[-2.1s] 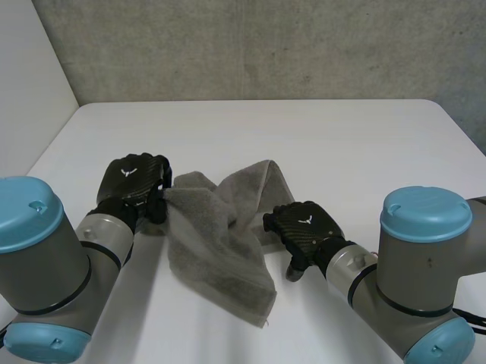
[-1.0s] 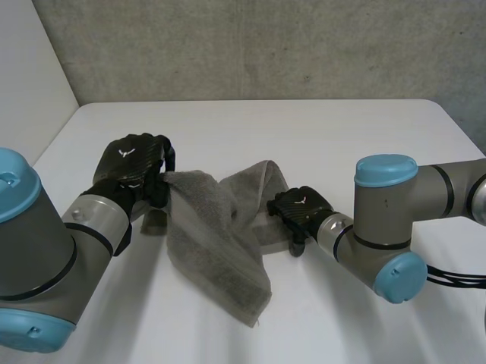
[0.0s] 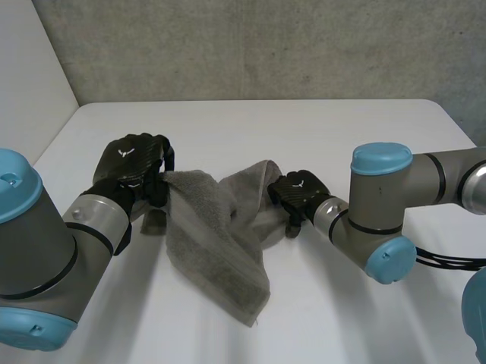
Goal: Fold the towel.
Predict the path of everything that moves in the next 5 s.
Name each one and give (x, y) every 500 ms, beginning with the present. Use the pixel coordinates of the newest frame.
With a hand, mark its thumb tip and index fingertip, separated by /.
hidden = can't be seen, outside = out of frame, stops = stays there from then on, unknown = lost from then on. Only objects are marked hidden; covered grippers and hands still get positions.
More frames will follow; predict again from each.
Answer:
grey towel: (223, 228) (222, 227) (232, 93) (219, 208) (214, 210) (214, 212) (214, 212) (217, 181) (227, 160) (236, 151) (230, 92)
left robot hand: (163, 182)/(169, 172) (162, 181)/(168, 171) (114, 29)/(115, 12) (123, 190)/(125, 174) (139, 208)/(148, 165) (187, 242)/(203, 173) (214, 257)/(228, 216) (170, 167)/(178, 140) (116, 78)/(118, 56) (129, 129)/(132, 115) outside
right robot hand: (292, 234)/(273, 200) (289, 218)/(273, 198) (350, 32)/(341, 11) (330, 203)/(303, 183) (327, 241)/(301, 225) (326, 241)/(300, 224) (325, 241)/(300, 225) (342, 182)/(317, 163) (369, 107)/(345, 88) (374, 92)/(358, 76) (365, 81)/(351, 66)

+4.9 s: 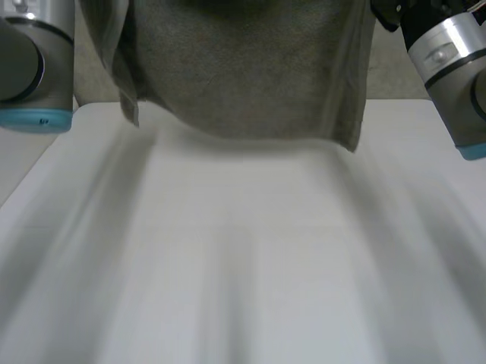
grey towel: (235, 61) (223, 158) (229, 183) (233, 186) (237, 188) (236, 186) (233, 170) (257, 173) (244, 86) (247, 161) (244, 191)
left robot hand: outside (117, 139)/(121, 126) (126, 157)/(132, 146) (125, 155)/(132, 144) (125, 153)/(131, 142) (125, 154)/(132, 143) (122, 151)/(129, 140) (111, 106)/(119, 90) (98, 8)/(105, 4) (126, 153)/(135, 141) (137, 220)/(155, 199)
right robot hand: (382, 17)/(372, 0) (338, 197)/(318, 184) (341, 218)/(321, 195) (342, 231)/(320, 185) (344, 244)/(321, 185) (353, 243)/(336, 215) (374, 158)/(363, 143) (428, 94)/(410, 76) (420, 15)/(411, 3) (385, 169)/(368, 153) (375, 215)/(357, 197)

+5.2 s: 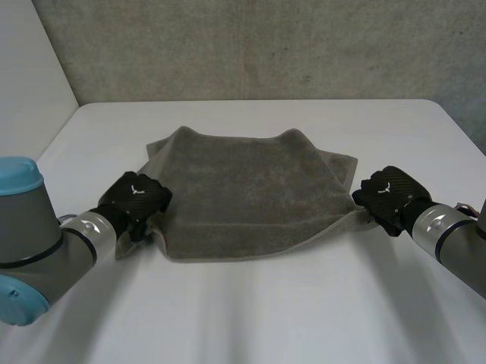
grey towel: (241, 197) (241, 198) (250, 183) (257, 167) (255, 127) (247, 50) (254, 134) (262, 188) (259, 202) (256, 192) (255, 195)
left robot hand: (139, 237)/(162, 212) (147, 240)/(169, 212) (124, 217)/(135, 196) (97, 154)/(108, 133) (71, 57)/(80, 37) (84, 16)/(90, 0) (94, 121)/(102, 106) (88, 183)/(99, 168) (116, 183)/(125, 168) (136, 162)/(145, 139) (127, 169)/(140, 115)
right robot hand: (374, 218)/(357, 200) (371, 222)/(355, 204) (393, 197)/(376, 178) (434, 134)/(417, 112) (464, 59)/(448, 38) (451, 11)/(439, 0) (426, 124)/(405, 101) (437, 187)/(413, 169) (420, 191)/(399, 175) (394, 176)/(377, 155) (418, 163)/(397, 110)

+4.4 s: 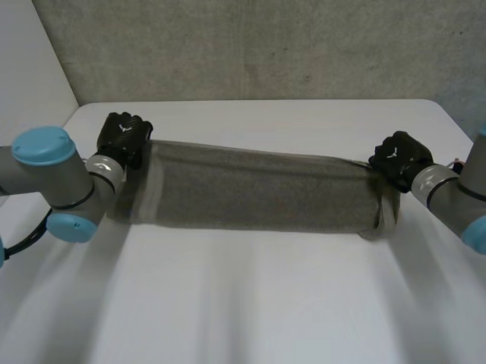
grey towel: (257, 191) (255, 194) (255, 197) (256, 197) (257, 197) (267, 197) (292, 198) (313, 201) (290, 203) stops
left robot hand: (137, 161)/(147, 143) (129, 167)/(141, 120) (124, 177)/(138, 117) (124, 191)/(139, 146) (124, 205)/(140, 174) (124, 205)/(140, 174) (120, 196)/(135, 160) (121, 179)/(136, 136) (157, 178)/(171, 134) (228, 191)/(241, 146) (260, 219)/(276, 179)
right robot hand: (390, 179)/(373, 165) (413, 166)/(393, 119) (423, 172)/(403, 109) (412, 207)/(396, 151) (401, 243)/(390, 194) (417, 225)/(406, 190) (426, 177)/(415, 154) (359, 149)/(348, 132) (237, 218)/(224, 196) (347, 220)/(314, 159) (354, 247)/(328, 195)

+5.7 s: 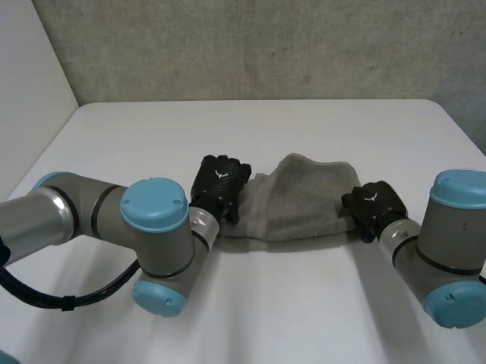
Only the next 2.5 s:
grey towel: (292, 205) (281, 208) (272, 214) stops
left robot hand: (233, 221)/(245, 187) (198, 201)/(207, 159) (194, 170)/(200, 122) (226, 191)/(235, 133) (243, 213)/(255, 145) (239, 202)/(251, 131)
right robot hand: (364, 236)/(346, 204) (283, 233)/(269, 215) (266, 233)/(237, 197) (298, 225)/(265, 170) (307, 212)/(284, 152) (314, 192)/(292, 128)

